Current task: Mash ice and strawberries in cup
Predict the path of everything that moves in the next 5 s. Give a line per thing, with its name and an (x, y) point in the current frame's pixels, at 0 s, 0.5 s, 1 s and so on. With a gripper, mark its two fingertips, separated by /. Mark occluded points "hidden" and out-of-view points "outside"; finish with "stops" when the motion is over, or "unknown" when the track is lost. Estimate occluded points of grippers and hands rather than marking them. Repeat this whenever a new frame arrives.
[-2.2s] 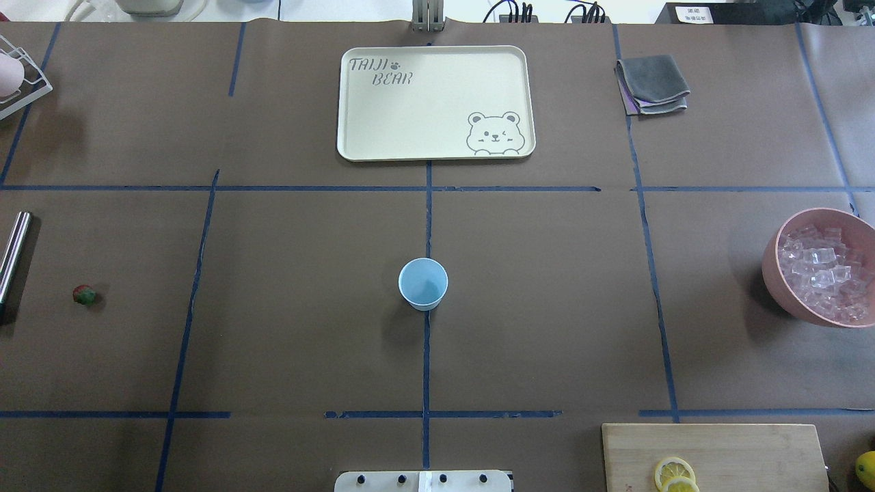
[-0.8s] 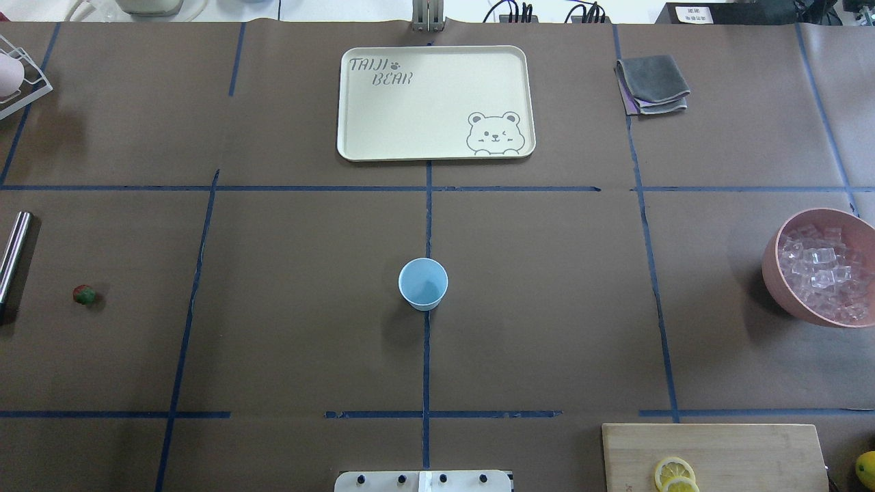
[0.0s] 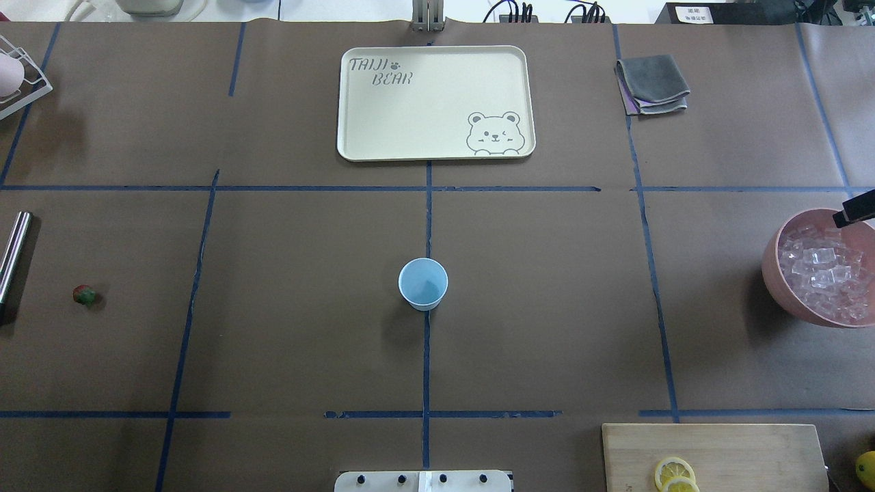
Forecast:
clear ice cube: (816, 257) (816, 257) (816, 257) (814, 258) (812, 252) (753, 213) (668, 178) (544, 216) hidden hidden hidden
robot's right gripper: (838, 222)/outside (811, 246)/(860, 238) (807, 256)/(848, 248) (806, 258)/(840, 251) (811, 253)/(824, 250) (799, 203)/(813, 201) (655, 175)/(670, 174) (498, 230)/(515, 230) (408, 280)/(424, 281) (409, 277)/(425, 278) (404, 281)/(438, 283)

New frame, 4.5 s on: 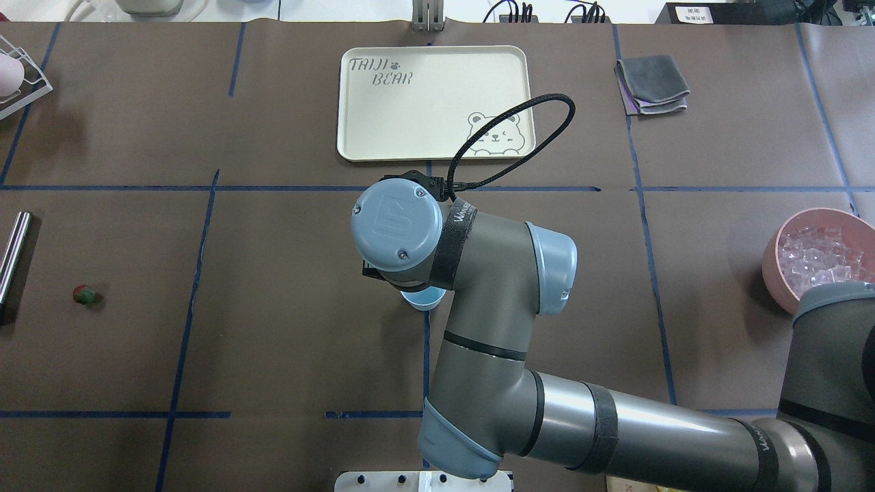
robot's right gripper: (409, 277)/(425, 278) (405, 281)/(437, 283) (418, 247)/(475, 251) (577, 199)/(636, 197) (741, 216)/(804, 217) (801, 240)/(860, 250) (809, 247)/(856, 260) (810, 271)/(851, 280) (808, 283)/(848, 291) (806, 284)/(842, 290) (806, 284)/(839, 290)

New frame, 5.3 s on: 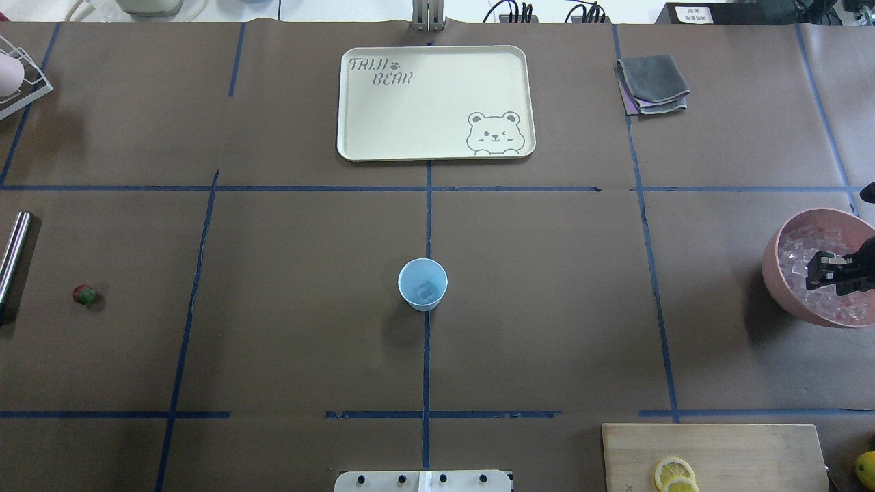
clear ice cube: (812, 284) (813, 276) (740, 269) (618, 261) (539, 256) hidden hidden hidden (416, 291) stops
robot's right gripper: (807, 284)/(836, 289) (812, 282)/(825, 284) (774, 246)/(788, 247) (640, 238)/(654, 237) (505, 263)/(519, 261) (429, 275)/(443, 275) (415, 277)/(428, 277) (398, 287)/(446, 288) (420, 250)/(477, 252) (553, 216)/(611, 211) (712, 222)/(770, 222)

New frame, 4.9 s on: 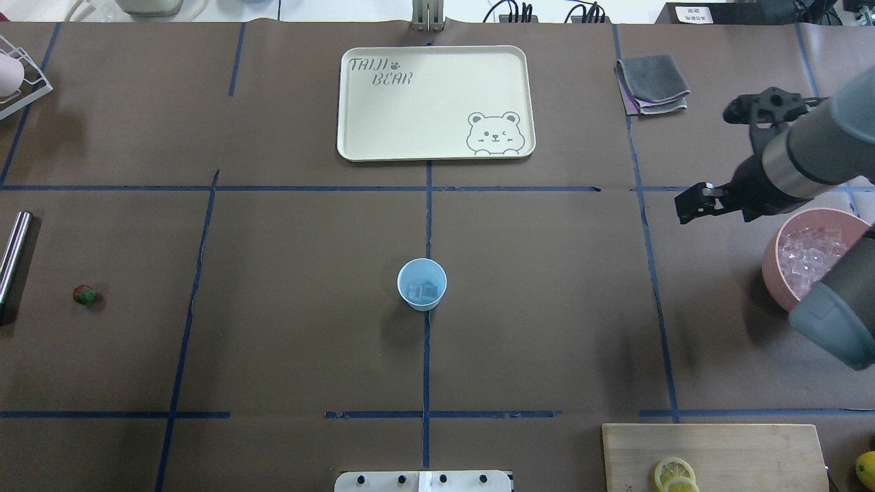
clear ice cube: hidden hidden (841, 273) (841, 273) (840, 273) (840, 272) (841, 267) (806, 231) (692, 203) (573, 216) hidden
robot's right gripper: (683, 218)/(742, 216) (781, 249)/(841, 251) (806, 268)/(865, 272) (811, 270)/(857, 271) (816, 274)/(859, 273) (828, 277)/(851, 276) (841, 267)/(855, 267) (817, 226)/(830, 225) (687, 199)/(699, 197) (537, 240)/(551, 238) (440, 285)/(453, 283)

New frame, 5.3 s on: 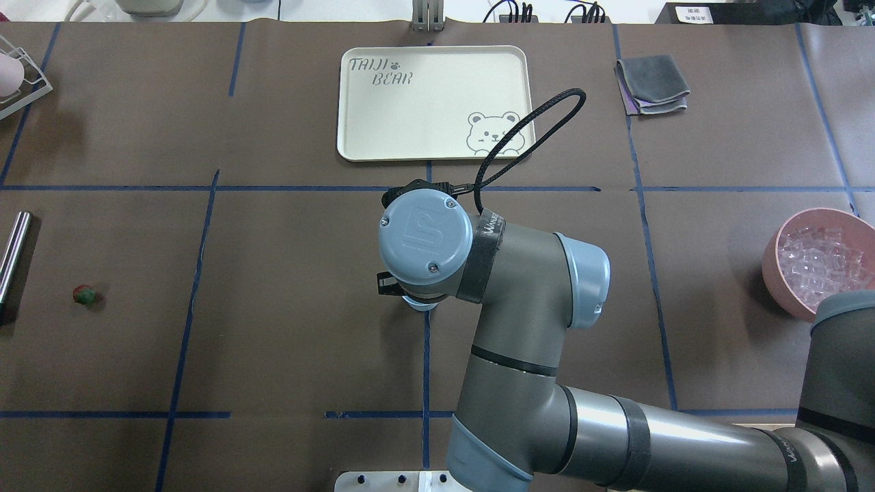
robot's left gripper: outside outside outside outside outside outside outside outside outside outside/(21, 265) (17, 271)/(68, 279)
robot's right gripper: (423, 288)/(436, 286) (413, 285)/(426, 283) (398, 288)/(440, 283) (425, 234)/(484, 233) (596, 144)/(655, 136) (821, 125)/(874, 106) outside outside outside stops

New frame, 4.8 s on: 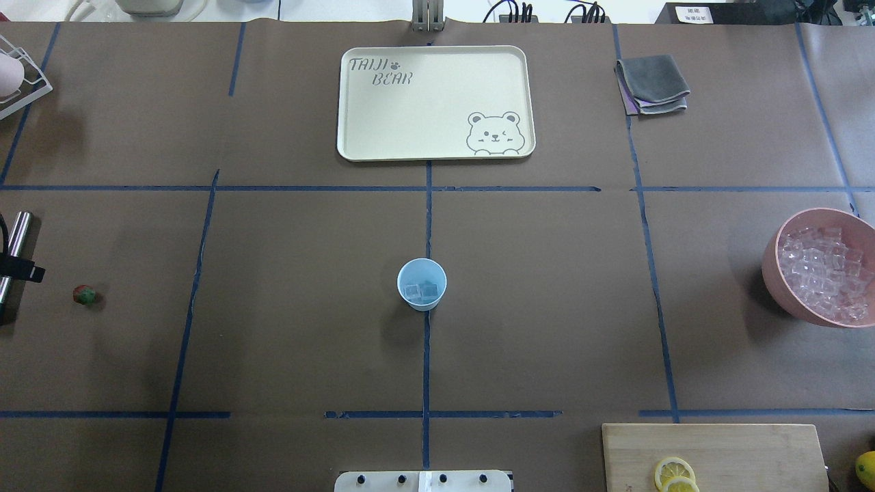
strawberry: (85, 294) (85, 294) (85, 294) (86, 295) (100, 286) (150, 253) (261, 256) (371, 267) (422, 280) (428, 293) (431, 295)
robot's left gripper: outside/(42, 276) (45, 274)/(93, 282) (58, 286)/(105, 294) (70, 292)/(103, 298) (91, 285)/(108, 289) (143, 251)/(163, 254) (249, 250)/(272, 251) (369, 268)/(392, 266) (417, 279)/(438, 276) (405, 280)/(450, 276) (349, 273)/(408, 274)

